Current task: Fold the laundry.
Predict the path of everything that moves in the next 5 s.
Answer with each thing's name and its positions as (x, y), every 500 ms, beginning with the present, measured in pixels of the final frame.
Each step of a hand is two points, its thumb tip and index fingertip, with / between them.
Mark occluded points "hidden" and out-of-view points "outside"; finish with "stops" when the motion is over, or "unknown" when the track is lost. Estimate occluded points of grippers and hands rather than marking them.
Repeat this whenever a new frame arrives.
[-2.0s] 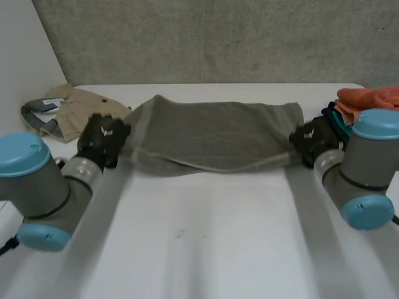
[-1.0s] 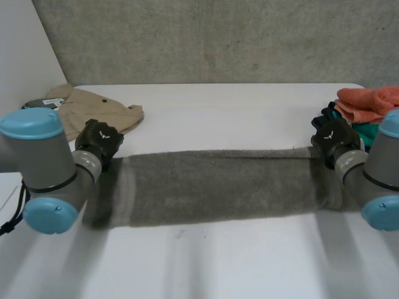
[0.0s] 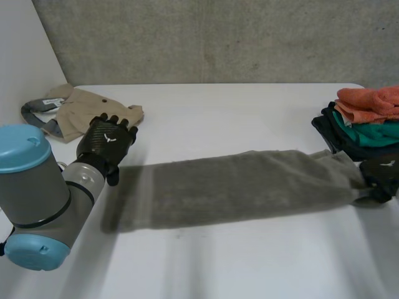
grey towel: (236, 190) (225, 193) (215, 197) (209, 201) (202, 206) (201, 207) (201, 207) (196, 207) (191, 203) (216, 140) (338, 56)
left robot hand: (113, 183)/(134, 129) (117, 173)/(138, 116) (120, 164)/(142, 103) (126, 170)/(144, 108) (131, 175)/(147, 113) (165, 200)/(178, 141) (172, 214)/(188, 155) (190, 193)/(224, 130) (208, 181)/(251, 116) (196, 151)/(235, 82) (190, 137)/(229, 65)
right robot hand: (370, 197)/(362, 181) (282, 209)/(263, 180) (195, 221)/(164, 179) (199, 219)/(163, 170) (203, 216)/(162, 161) (223, 212)/(197, 155) (238, 212)/(219, 158) (228, 235)/(200, 180) (218, 238)/(192, 194) (235, 152)/(218, 114) (337, 74)/(345, 33)

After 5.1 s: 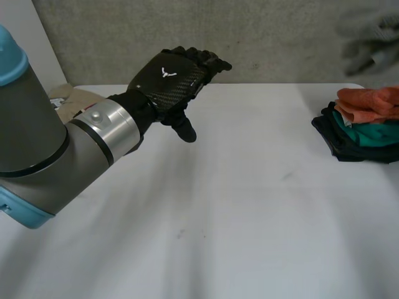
grey towel: (372, 41) (370, 108) stops
khaki shorts: (82, 114) (82, 114) (82, 114) (82, 114) (82, 114) (150, 145) (193, 169) (196, 176) (194, 175) (201, 175) (214, 176)
left robot hand: (191, 139)/(230, 67) (198, 155)/(238, 86) (205, 141)/(249, 64) (97, 99)/(114, 43) (77, 131)/(88, 104) (175, 169)/(199, 134) (191, 169)/(216, 122) (130, 171)/(150, 126) (132, 176)/(148, 139) (161, 152)/(178, 109) (196, 124)/(219, 68)
right robot hand: (368, 65)/(382, 24) outside outside (337, 113)/(318, 51) (320, 189)/(294, 134) (328, 187)/(303, 131) (313, 197)/(291, 137) (254, 222)/(224, 162) (235, 222)/(203, 162) (263, 209)/(235, 148) (301, 199)/(275, 137)

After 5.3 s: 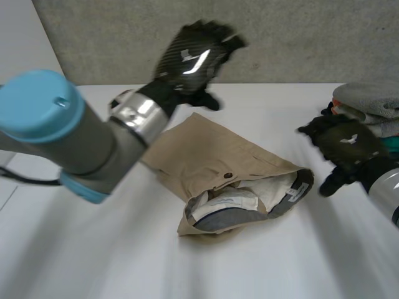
khaki shorts: (221, 176) (221, 175) (218, 151) (207, 171) (201, 180) (217, 174) (244, 176) (252, 184) (247, 189) (241, 195) (243, 189)
left robot hand: (216, 107)/(243, 43) (145, 186)/(169, 148) (152, 122)/(162, 93) (149, 122)/(162, 82) (173, 188)/(188, 145) (187, 185)/(199, 145) (154, 146)/(168, 110) (143, 160)/(159, 126) (159, 193)/(176, 159) (176, 225)/(192, 192) (146, 178)/(157, 153)
right robot hand: (324, 192)/(299, 130) (187, 237)/(163, 207) (274, 134)/(257, 98) (277, 146)/(265, 117) (282, 154)/(272, 127) (291, 144)/(281, 118) (304, 133)/(291, 110) (307, 139)/(292, 117) (301, 152)/(288, 129) (296, 166)/(284, 142) (306, 160)/(292, 139)

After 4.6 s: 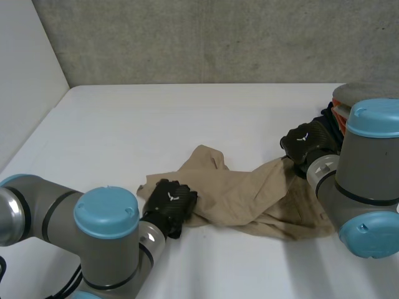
khaki shorts: (240, 196) (243, 188) (230, 161) (207, 122) (216, 164) (231, 205) (236, 167) (236, 168) (248, 178) (228, 181) (229, 188)
left robot hand: (179, 232)/(195, 198) (137, 165)/(148, 142) (122, 126)/(130, 104) (123, 106)/(131, 77) (129, 183)/(146, 153) (143, 235)/(166, 206) (181, 118)/(191, 85) (177, 134)/(193, 83) (165, 146)/(180, 88) (144, 144)/(154, 80) (214, 169)/(233, 111)
right robot hand: (295, 168)/(283, 145) (308, 158)/(294, 137) (298, 143)/(284, 120) (273, 125)/(261, 97) (287, 185)/(274, 161) (304, 228)/(290, 208) (294, 144)/(286, 118) (313, 176)/(303, 145) (334, 175)/(321, 149) (193, 209)/(174, 185) (268, 176)/(255, 116)

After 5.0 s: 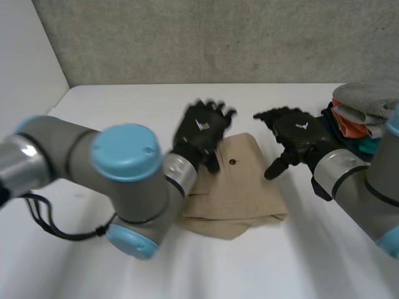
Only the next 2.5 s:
grey towel: (370, 108) (370, 108) (370, 108) (370, 108) (370, 108) (373, 119)
khaki shorts: (229, 188) (228, 189) (236, 176) (276, 108) (316, 40) (364, 78)
left robot hand: (214, 169)/(233, 111) (216, 163)/(250, 101) (216, 154)/(264, 89) (213, 140)/(260, 69) (210, 126)/(257, 49) (211, 143)/(256, 71)
right robot hand: (268, 176)/(255, 116) (253, 210)/(229, 151) (251, 220)/(219, 164) (298, 132)/(276, 93) (346, 44)/(333, 22) outside

